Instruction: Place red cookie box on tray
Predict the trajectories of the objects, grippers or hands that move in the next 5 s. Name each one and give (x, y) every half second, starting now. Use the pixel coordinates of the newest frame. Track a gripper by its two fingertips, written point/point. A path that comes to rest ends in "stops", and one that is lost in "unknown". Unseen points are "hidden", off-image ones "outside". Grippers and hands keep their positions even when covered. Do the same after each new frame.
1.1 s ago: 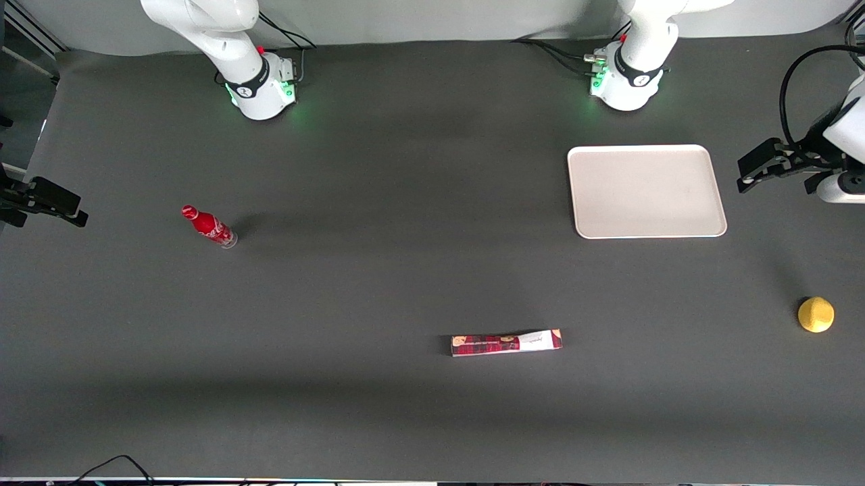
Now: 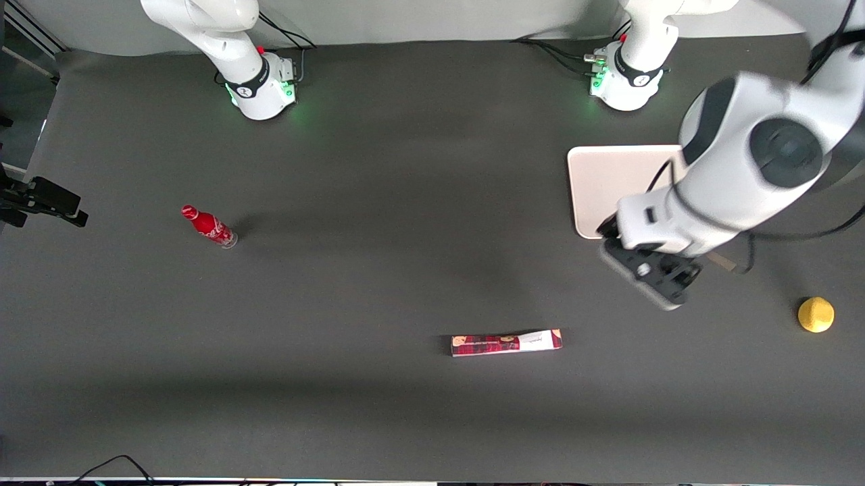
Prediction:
red cookie box: (507, 343) (507, 343) (507, 343) (507, 343) (507, 343) (510, 352) (567, 347) (682, 284) (717, 239) (714, 219) (708, 200)
gripper: (608, 248)/(650, 281) (541, 292)/(564, 330) (508, 314)/(522, 352) (506, 324)/(515, 361) (504, 333)/(509, 355) (507, 345)/(507, 348) (567, 340)/(569, 342) (678, 283)/(681, 284) (715, 238)/(718, 239) (725, 207)/(728, 207) (705, 197)/(707, 198)

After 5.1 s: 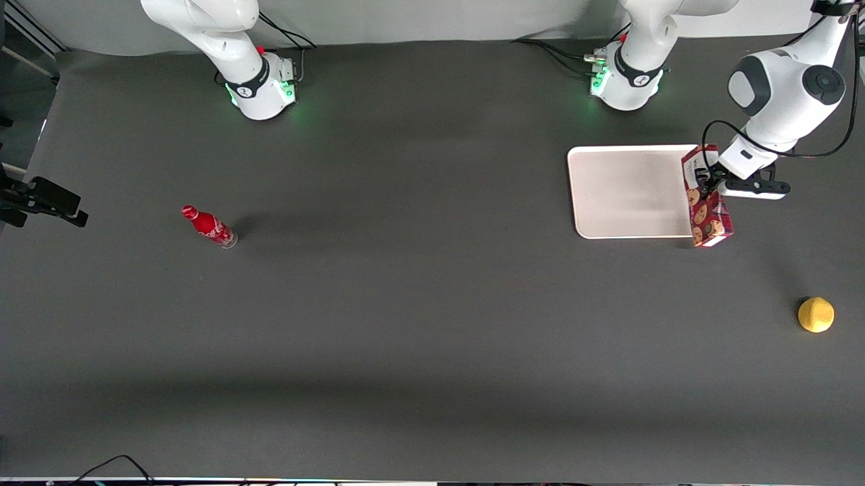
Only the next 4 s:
gripper: (702, 195)/(705, 195) (713, 195)/(715, 195) (712, 194)/(714, 194) (709, 192)/(714, 192) (700, 190)/(732, 190) (726, 209)/(768, 212) (740, 222)/(794, 228) (752, 212)/(817, 219) (745, 185)/(808, 189)

